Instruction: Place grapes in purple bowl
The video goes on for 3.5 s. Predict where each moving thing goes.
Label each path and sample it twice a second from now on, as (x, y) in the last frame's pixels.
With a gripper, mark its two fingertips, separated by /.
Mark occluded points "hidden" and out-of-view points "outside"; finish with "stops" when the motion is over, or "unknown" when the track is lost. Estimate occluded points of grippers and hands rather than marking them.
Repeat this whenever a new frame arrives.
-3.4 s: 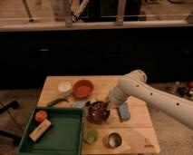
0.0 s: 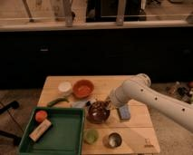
bunch of dark red grapes: (99, 106) (98, 106) (94, 109) (93, 110) (94, 112) (95, 113) (96, 113) (96, 114)
robot's right gripper: (106, 106)/(105, 102) (104, 104)/(103, 102) (99, 107)/(98, 106) (96, 108)/(95, 107) (99, 106)/(98, 105) (102, 108)/(101, 107) (105, 112)/(96, 107) (110, 112)/(91, 102)

